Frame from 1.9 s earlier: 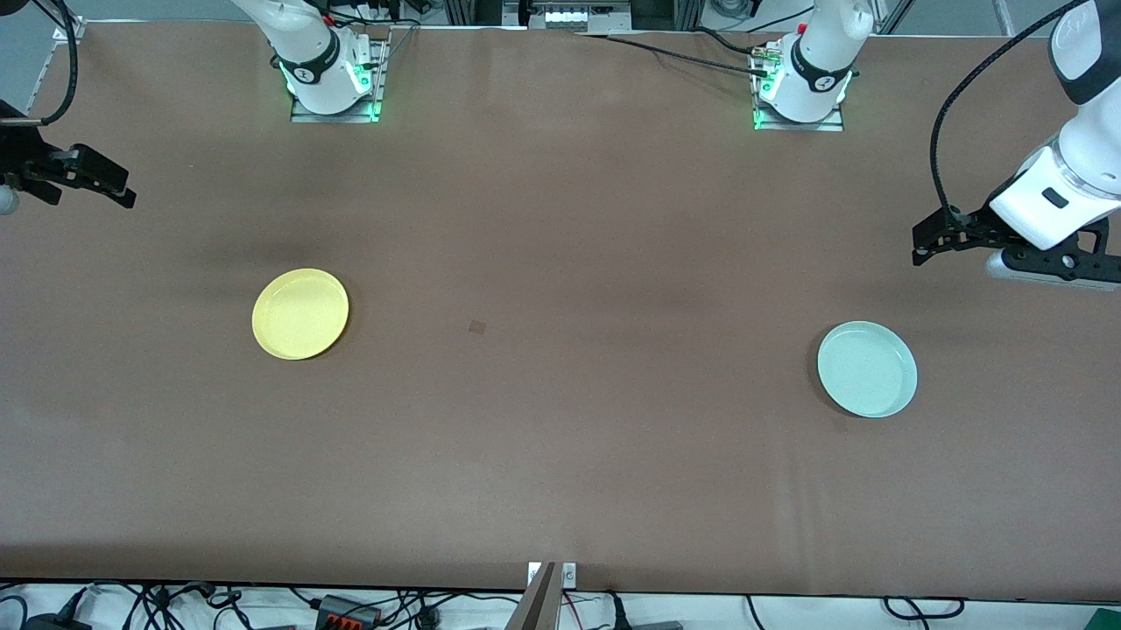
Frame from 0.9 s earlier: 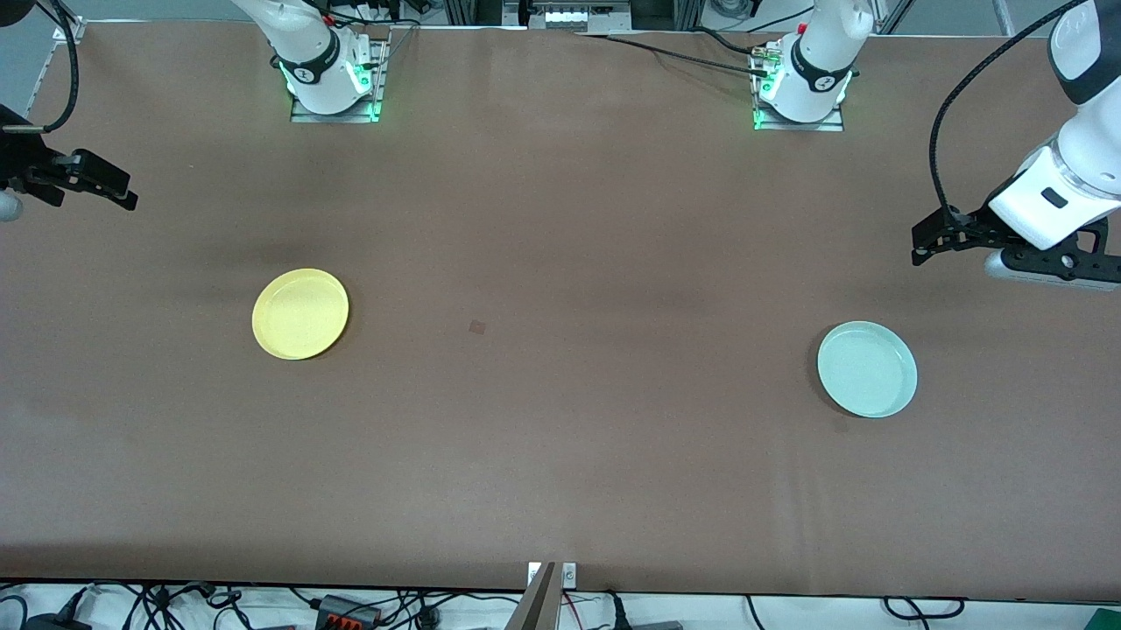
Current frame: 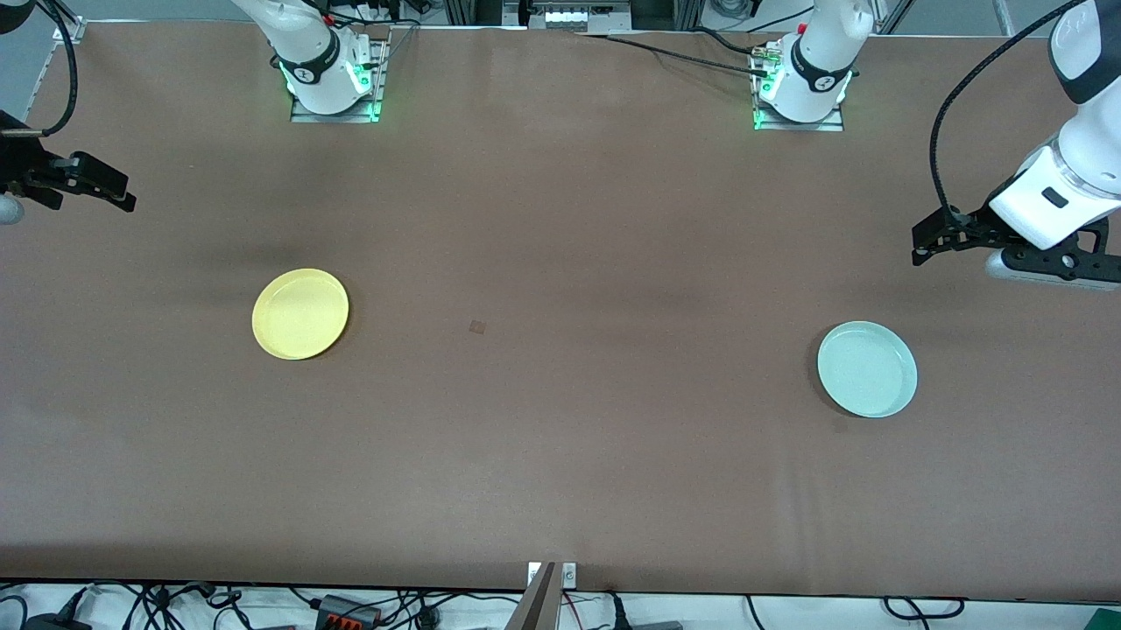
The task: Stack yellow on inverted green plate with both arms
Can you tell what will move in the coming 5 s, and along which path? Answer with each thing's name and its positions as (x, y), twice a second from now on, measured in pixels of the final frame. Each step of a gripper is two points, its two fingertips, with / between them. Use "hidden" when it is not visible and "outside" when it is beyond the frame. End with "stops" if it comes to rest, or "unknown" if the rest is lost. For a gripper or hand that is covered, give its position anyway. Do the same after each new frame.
pale green plate: (867, 369) (867, 369) (867, 369) (867, 369) (867, 369) (867, 368) (867, 367) (869, 368) (876, 374) (839, 359) (769, 334)
robot's left gripper: (917, 260)/(985, 268) (918, 260)/(986, 268) (920, 278)/(985, 284) (946, 322)/(1003, 322) (913, 370)/(962, 375) (901, 369)/(938, 375) (905, 369)/(920, 371) (910, 370)/(911, 370) (918, 386)/(919, 386) (902, 364)/(904, 364) (813, 317)/(814, 317)

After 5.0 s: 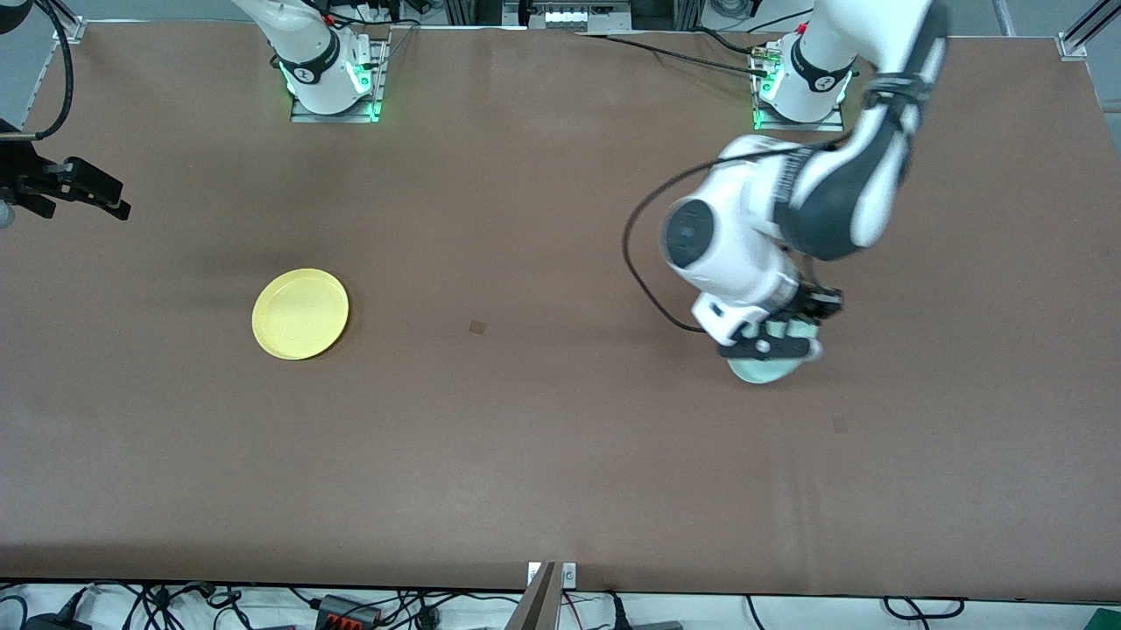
yellow plate: (300, 313) (300, 313) (300, 313) (300, 313) (300, 313) (300, 313) (300, 313) (300, 313) (303, 315) (336, 323) (423, 328)
pale green plate: (769, 334) (728, 326) (702, 327) (687, 321) (673, 315) (654, 313) (617, 315) stops
robot's left gripper: (813, 318)/(815, 318) (753, 306)/(754, 306) (723, 302)/(724, 301) (696, 291)/(697, 290) (683, 281)/(684, 280) (637, 294)/(661, 281) (562, 285)/(603, 274) (563, 285)/(611, 276) (638, 298)/(700, 296) (791, 310)/(858, 308) (857, 299)/(927, 300)
robot's right gripper: (54, 212)/(123, 214) (77, 224)/(143, 225) (144, 276)/(199, 277) (206, 304)/(253, 306) (231, 309)/(273, 311) (239, 302)/(277, 305) (243, 300)/(271, 303) (250, 299)/(268, 301) (257, 303)/(258, 303) (267, 317)/(268, 317) (369, 320)/(370, 320)

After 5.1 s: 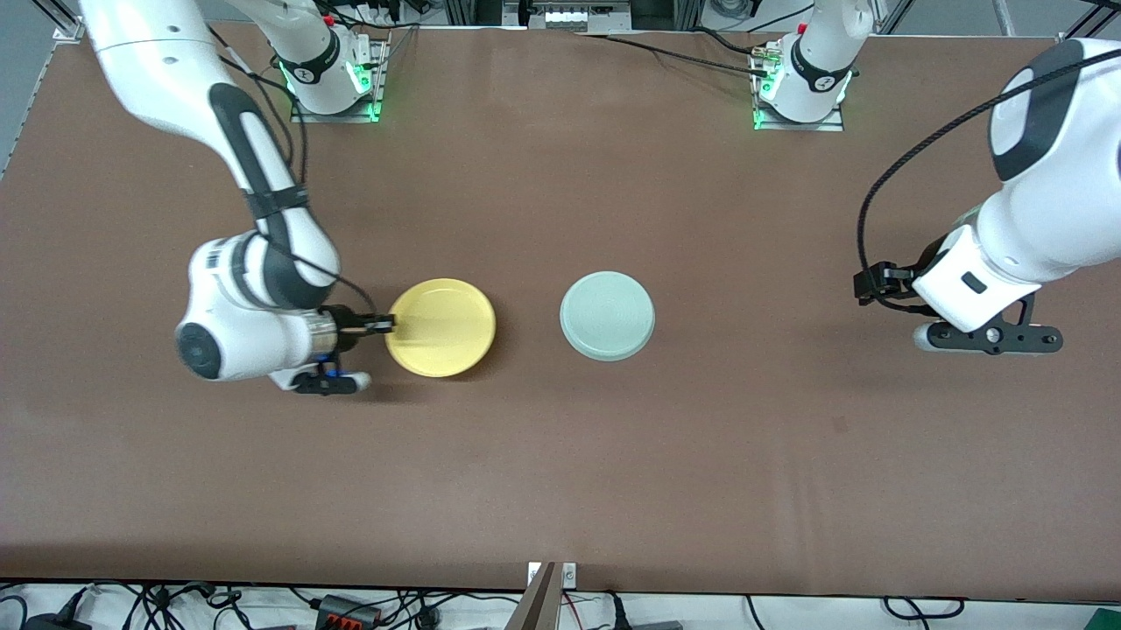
yellow plate: (440, 327) (542, 325) (608, 318) stops
robot's left gripper: (862, 298)/(932, 300) (921, 254)/(985, 252) (955, 224)/(1022, 230) (954, 223)/(1021, 230) (948, 221)/(1014, 229) (948, 220)/(1015, 227) (950, 222)/(1017, 230) (948, 227)/(1015, 234) (935, 228)/(1005, 237) stops
robot's right gripper: (385, 320)/(387, 320) (493, 312)/(494, 312) (561, 302)/(563, 302) (574, 292)/(575, 292) (563, 292)/(564, 292) (561, 290)/(578, 294) (481, 310)/(528, 320) (353, 335)/(405, 346) (227, 358)/(284, 369) (35, 316)/(106, 323) (50, 292)/(122, 295)

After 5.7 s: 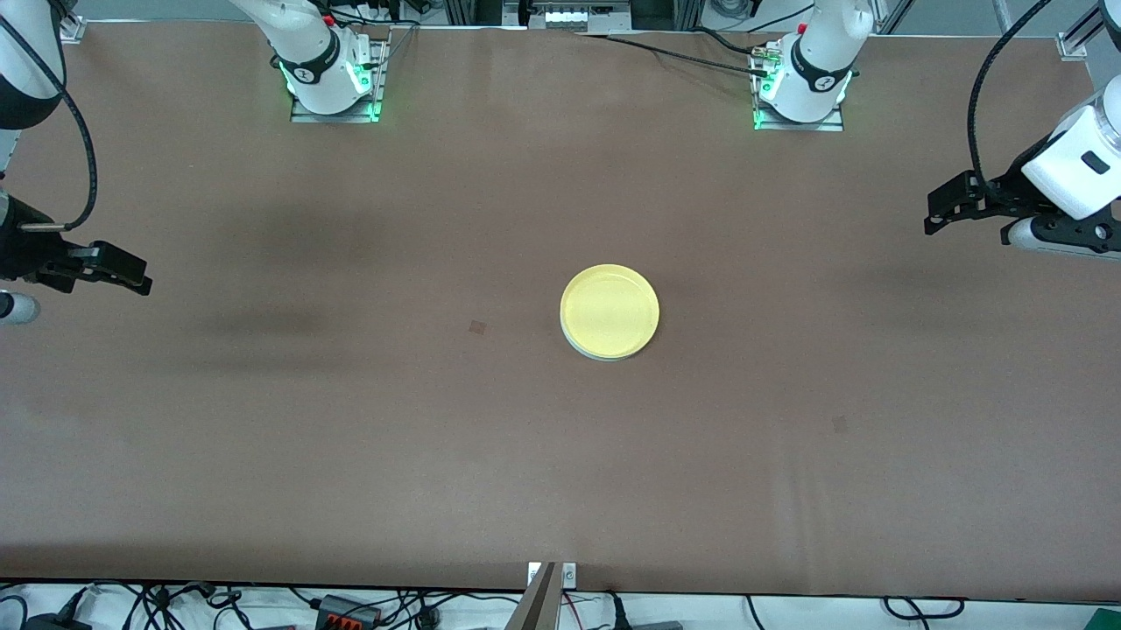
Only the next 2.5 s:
robot's right gripper: (74, 285)/(144, 288) (93, 267)/(160, 269) (94, 240)/(160, 242) (91, 233)/(158, 235) stops

